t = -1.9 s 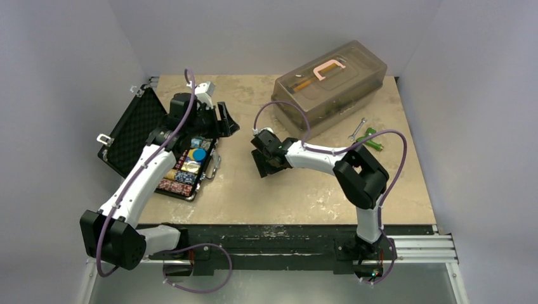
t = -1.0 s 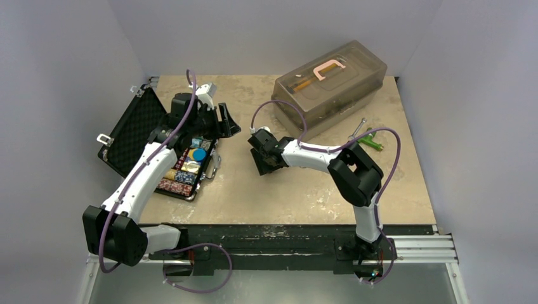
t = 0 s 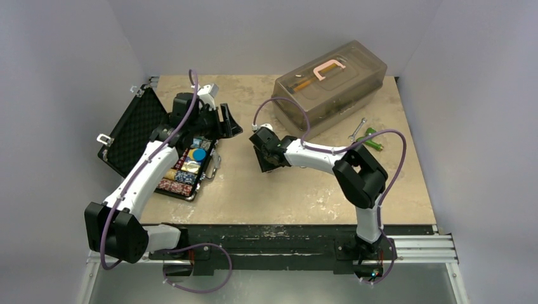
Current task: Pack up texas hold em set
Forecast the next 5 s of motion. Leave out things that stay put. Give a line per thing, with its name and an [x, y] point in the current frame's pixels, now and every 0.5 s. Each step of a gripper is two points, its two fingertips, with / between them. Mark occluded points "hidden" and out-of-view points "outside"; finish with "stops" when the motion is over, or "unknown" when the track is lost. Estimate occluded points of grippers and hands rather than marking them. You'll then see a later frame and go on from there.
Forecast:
robot's left gripper: [228, 131]/[241, 129] [229, 132]/[243, 130] [229, 132]/[243, 130] [229, 132]/[243, 130] [232, 133]/[244, 131] [238, 138]/[248, 133] [260, 151]/[266, 146] [269, 157]/[273, 153] [273, 159]/[274, 157] [267, 163]/[268, 163] [211, 169]/[212, 169]
robot's right gripper: [266, 167]/[273, 164] [263, 166]/[276, 162] [266, 167]/[276, 164] [266, 166]/[274, 163] [269, 167]/[276, 165] [270, 164]/[278, 161] [270, 159]/[277, 157] [268, 159]/[276, 156] [269, 160]/[277, 157] [266, 161]/[286, 153] [282, 179]/[302, 170]

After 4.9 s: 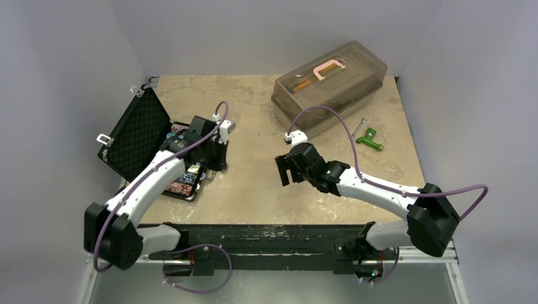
reddish poker chip: [224, 170] hidden hidden hidden hidden hidden [188, 191] stops
robot's left gripper: [225, 167]/[226, 167] [195, 175]/[196, 176] [195, 189]/[196, 189] [191, 188]/[192, 189] [190, 189]/[191, 189] [187, 187]/[188, 188] [183, 185]/[188, 188] [179, 135]/[200, 136] [217, 108]/[239, 105] [226, 118]/[247, 118] [229, 121]/[247, 119]
robot's right gripper: [282, 174]/[302, 166] [279, 179]/[299, 170] [278, 180]/[297, 171] [277, 179]/[296, 170] [277, 180]/[297, 171] [278, 180]/[297, 171] [277, 180]/[296, 171] [282, 176]/[303, 169] [305, 167]/[330, 168] [299, 168]/[320, 168] [296, 163]/[313, 162]

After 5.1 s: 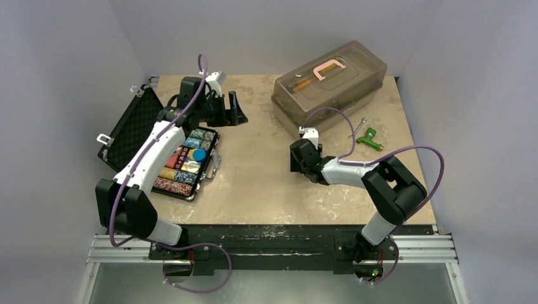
robot's left gripper: [229, 121]/[247, 120] [231, 122]/[248, 120] [232, 122]/[248, 121] [234, 124]/[250, 122] [243, 127]/[256, 124] [271, 145]/[279, 139] [274, 147]/[279, 141] [275, 149]/[281, 143] [279, 149]/[283, 145] stops
robot's right gripper: [296, 162]/[311, 162] [296, 161]/[309, 161] [297, 161]/[307, 161] [298, 160]/[306, 160] [296, 157]/[304, 156] [287, 157]/[295, 155] [282, 155]/[289, 152] [280, 147]/[287, 144] stops

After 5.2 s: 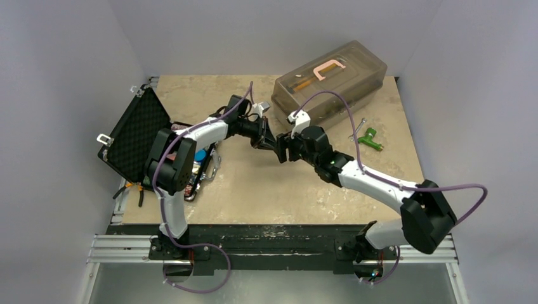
robot's left gripper: [281, 149]/[281, 148] [254, 139]/[255, 139] [216, 140]/[217, 141] [211, 137]/[212, 137] [205, 137]/[205, 138] [200, 136]/[201, 137] [201, 141]/[203, 141] [198, 139]/[204, 141] [200, 139]/[202, 140] [201, 142]/[202, 142] [192, 132]/[201, 135]
robot's right gripper: [275, 148]/[291, 141] [297, 162]/[314, 157] stops

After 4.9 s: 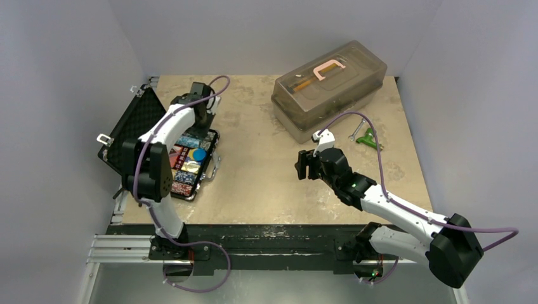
black poker case: [159, 145] [161, 146] [167, 146] [173, 150] [178, 158] stops
robot's left gripper: [196, 136]/[201, 138] [126, 106]/[157, 102] [120, 113]/[149, 111] [146, 130]/[168, 125] [167, 130]/[190, 119] [183, 121]/[188, 119] [197, 137]/[198, 137] [204, 141]/[205, 141] stops
robot's right gripper: [296, 164]/[313, 160] [292, 167]/[308, 162] [291, 168]/[307, 163] [291, 168]/[307, 163] [290, 170]/[306, 164] [264, 172]/[279, 166] [228, 155]/[241, 153] [218, 141]/[226, 141] [220, 138]/[225, 138] [221, 141]/[224, 141] [223, 144]/[227, 144]

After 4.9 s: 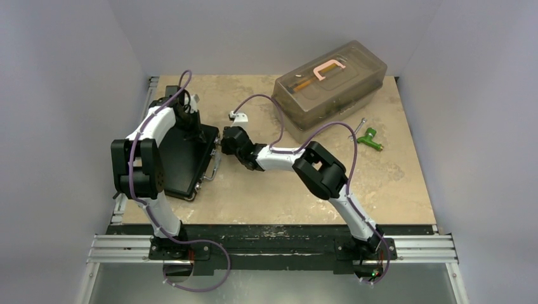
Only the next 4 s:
robot's left gripper: [205, 142]/[206, 141] [205, 141]/[206, 141] [205, 141]/[206, 141] [205, 141]/[206, 141] [205, 141]/[206, 141] [205, 141]/[206, 141] [206, 140]/[207, 140] [206, 140]/[208, 139] [205, 123]/[217, 125]
robot's right gripper: [223, 143]/[227, 143] [229, 154]/[235, 152] [203, 187]/[214, 179] [198, 185]/[206, 180] [210, 190]/[215, 187] [209, 189]/[215, 185] [200, 186]/[203, 185] [214, 191]/[218, 188] [290, 159]/[313, 156]

